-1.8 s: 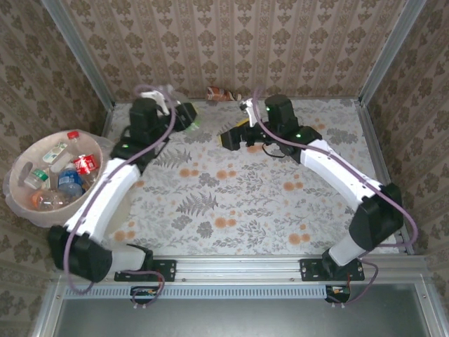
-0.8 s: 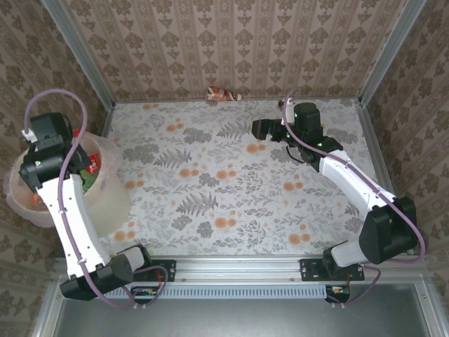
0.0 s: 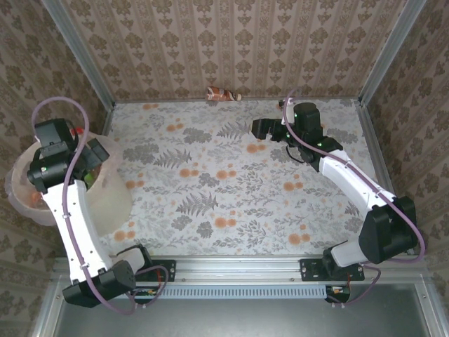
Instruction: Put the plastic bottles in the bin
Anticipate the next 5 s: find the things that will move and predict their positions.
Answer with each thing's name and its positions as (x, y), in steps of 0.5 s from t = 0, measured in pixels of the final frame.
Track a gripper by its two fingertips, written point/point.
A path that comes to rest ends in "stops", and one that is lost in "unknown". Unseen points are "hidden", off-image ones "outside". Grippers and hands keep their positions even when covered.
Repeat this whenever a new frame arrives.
robot's left gripper: (67, 172)/(96, 153) (125, 121)/(154, 114) (184, 98)/(205, 92) (193, 93)/(208, 82) (200, 100)/(212, 87) (206, 100)/(217, 86) (205, 97)/(213, 88) (206, 99)/(212, 93) (200, 82)/(214, 73) (207, 99)/(222, 92) (207, 92)/(221, 86)
robot's right gripper: (254, 124)/(275, 124) (248, 115)/(268, 119) (241, 100)/(258, 109) (262, 106)/(280, 115) (270, 113)/(290, 120) (272, 112)/(293, 119) (273, 113)/(293, 120) (274, 114)/(296, 120) (277, 119)/(300, 125) (272, 120)/(294, 125) (257, 103)/(273, 112)

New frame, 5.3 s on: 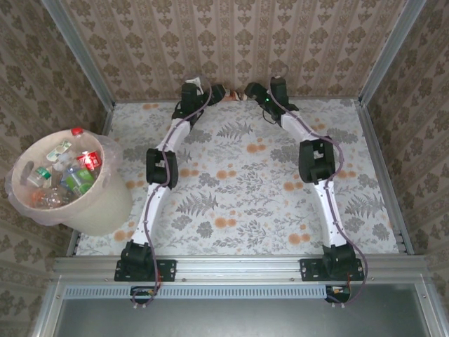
bottle with brown label: (229, 95) (229, 95) (244, 100) (260, 105) (264, 102) (262, 93) (257, 86) (243, 100) (228, 107) (226, 111) (209, 118)
robot's left gripper: (208, 95)/(222, 89) (210, 93)/(224, 88) (223, 101)/(234, 95) (252, 114)/(263, 107) (236, 101)/(250, 95) (223, 115)/(238, 108) (211, 104)/(226, 98) (219, 100)/(227, 92) (232, 107)/(237, 101) (229, 103)/(233, 100) (210, 103)/(218, 101)
robot's right gripper: (248, 89)/(262, 100) (243, 90)/(255, 102) (245, 90)/(257, 102) (260, 94)/(273, 107) (259, 102)/(272, 113) (258, 112)/(268, 117) (256, 89)/(267, 92) (243, 114)/(252, 114) (229, 123)/(237, 121) (227, 132)/(238, 125) (248, 124)/(269, 114)

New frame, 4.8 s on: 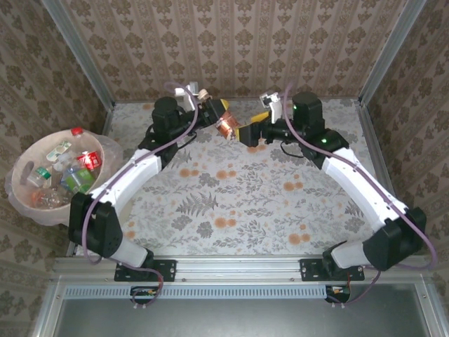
bottle with brown label: (221, 117) (191, 120) (131, 133) hidden hidden hidden (62, 181) stops
robot's left gripper: (221, 107)/(227, 104) (185, 105)/(197, 104) (116, 113)/(134, 112) (62, 147)/(79, 143) (37, 167)/(57, 159) (25, 158)/(60, 141) (124, 113)/(158, 113) (138, 146)/(165, 148) (128, 165)/(153, 163) (137, 163)/(160, 163) (134, 161)/(159, 160)
robot's right gripper: (236, 130)/(251, 120) (270, 119)/(296, 116) (290, 120)/(316, 123) (287, 121)/(312, 125) (286, 121)/(310, 126) (287, 122)/(311, 127) (291, 123)/(316, 129) (317, 154)/(342, 162) (307, 156)/(331, 159) (301, 156)/(325, 157) (301, 156)/(325, 156)

